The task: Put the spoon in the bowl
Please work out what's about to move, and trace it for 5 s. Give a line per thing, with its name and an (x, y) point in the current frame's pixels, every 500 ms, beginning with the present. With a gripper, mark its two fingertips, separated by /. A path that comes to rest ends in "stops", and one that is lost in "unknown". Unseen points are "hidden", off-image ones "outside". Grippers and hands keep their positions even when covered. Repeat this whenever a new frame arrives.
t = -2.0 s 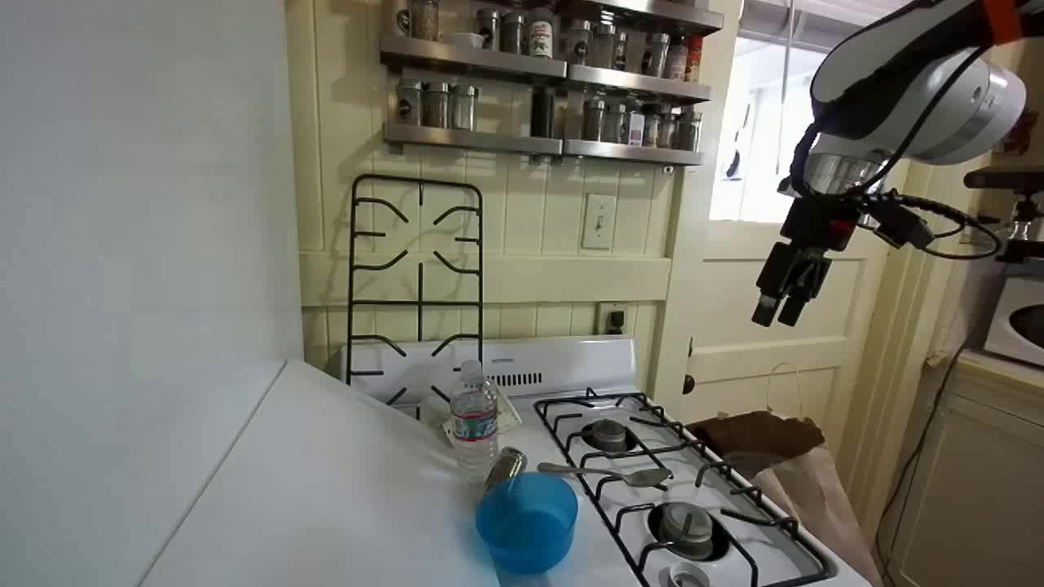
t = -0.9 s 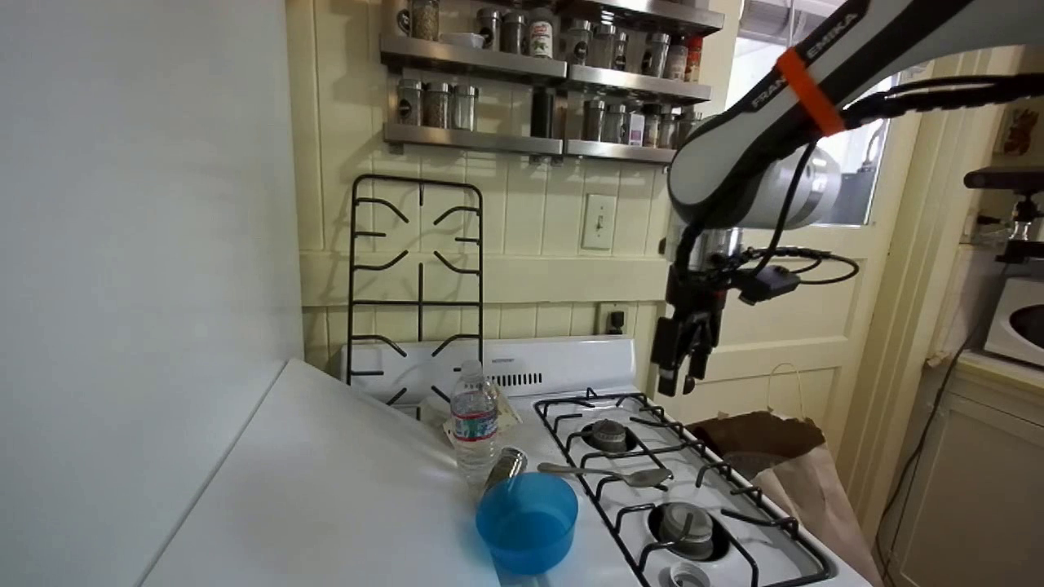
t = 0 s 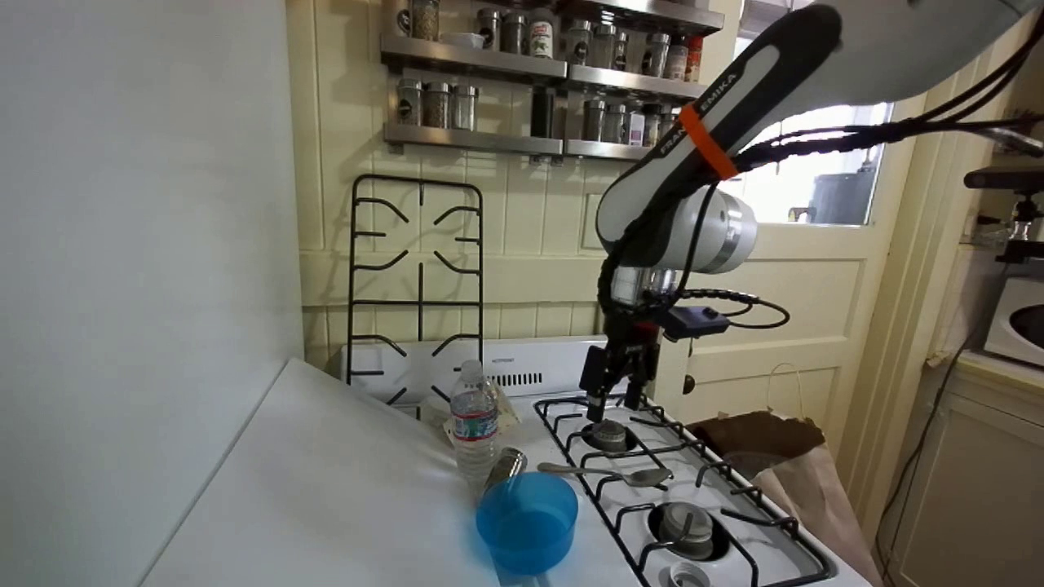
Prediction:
metal spoon: (608, 474) (608, 474) (608, 474) (608, 474) (608, 474) (608, 473) (601, 473) (574, 479) stops
gripper: (630, 408)/(596, 421) (602, 432)/(567, 443) (599, 439)/(560, 449) (616, 467)/(570, 477) (621, 466)/(575, 473) (603, 472)/(583, 476) (590, 470)/(585, 471) (572, 442)/(568, 443) (574, 437)/(557, 441) (589, 443)/(548, 449) (591, 443)/(541, 442)

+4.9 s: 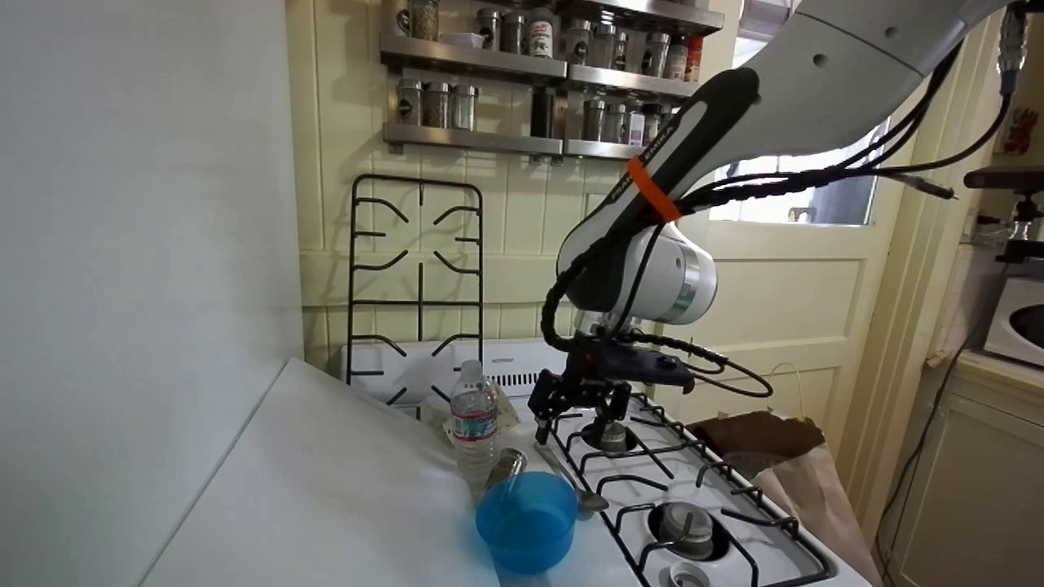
metal spoon: (573, 479) (573, 479) (573, 479) (573, 479) (573, 479) (573, 479) (568, 478) (567, 455) (558, 434) (544, 420) (530, 436)
blue plastic bowl: (527, 522) (527, 522) (527, 522) (527, 522) (527, 522) (527, 522) (527, 522) (527, 522) (527, 522) (528, 522) (550, 522)
glass spice jar with metal lid: (504, 473) (504, 473) (504, 473) (504, 473) (504, 473) (504, 473) (504, 473) (504, 473) (504, 473) (506, 473) (528, 470)
flat white board: (323, 492) (323, 492) (323, 492) (323, 492) (323, 492) (323, 492) (323, 492) (323, 492) (323, 492) (325, 493) (352, 502)
gripper: (591, 442)/(543, 443) (598, 452)/(541, 444) (598, 449)/(544, 444) (594, 459)/(538, 456) (587, 468)/(550, 466) (575, 475)/(546, 475) (566, 474)/(560, 474) (561, 459)/(556, 459) (553, 416)/(547, 416) (537, 402)/(532, 402) (511, 420)/(505, 421)

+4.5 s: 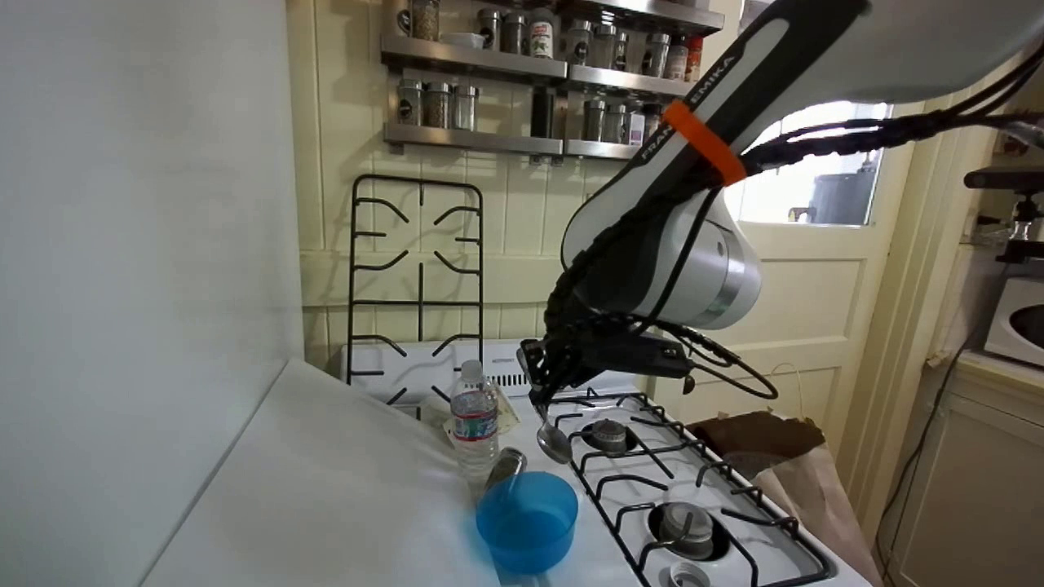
metal spoon: (545, 419) (531, 435) (517, 451) (514, 458) (534, 450) (566, 480) (567, 492) stops
blue plastic bowl: (527, 522) (548, 522) (570, 523) stops
clear plastic water bottle: (475, 424) (458, 426) (442, 428) (431, 429) stops
patterned paper cup: (481, 417) (500, 416) (519, 414) (529, 413) (521, 413) stops
glass spice jar with metal lid: (504, 473) (527, 470) (549, 467) (564, 465) stops
flat white board: (323, 492) (351, 501) (378, 510) (396, 515) stops
gripper: (539, 402)/(533, 401) (512, 418)/(506, 419) (497, 447)/(492, 449) (500, 446)/(495, 448) (520, 436)/(515, 437) (558, 465)/(553, 467) (578, 468)/(550, 480) (611, 440)/(566, 454) (658, 462)/(610, 473) (644, 465)/(597, 476) (618, 476)/(577, 486)

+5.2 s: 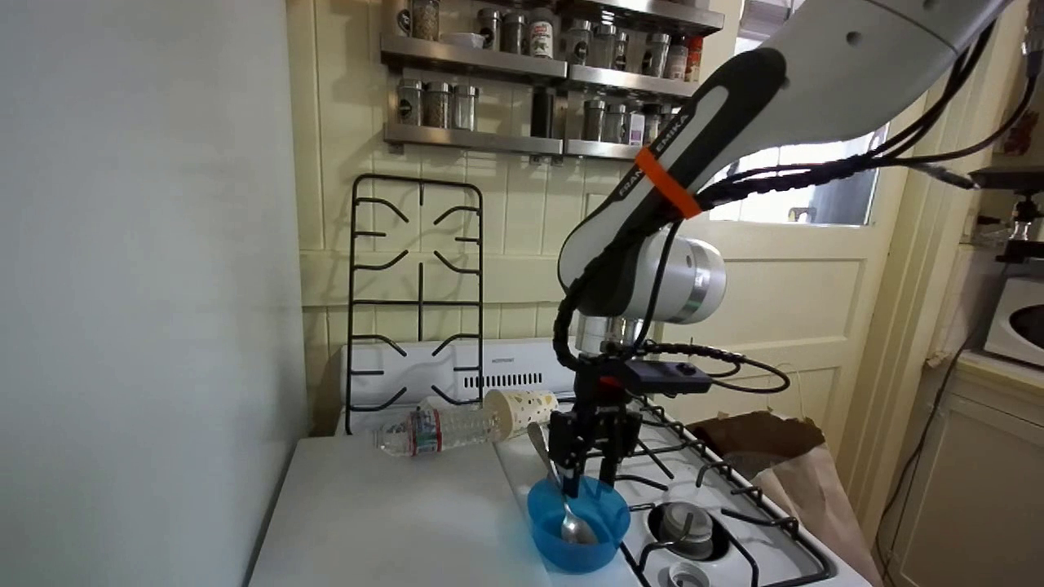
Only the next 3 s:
metal spoon: (561, 488) (542, 482) (523, 477) (498, 471) (469, 464) (478, 459) (478, 458)
blue plastic bowl: (577, 523) (558, 509) (538, 494) (515, 480) (482, 472) (466, 477) (463, 481)
gripper: (605, 488)/(571, 496) (583, 497)/(576, 498) (577, 484)/(574, 485) (541, 462)/(538, 464) (504, 456)/(501, 458) (474, 451)/(472, 453) (491, 451)/(478, 468)

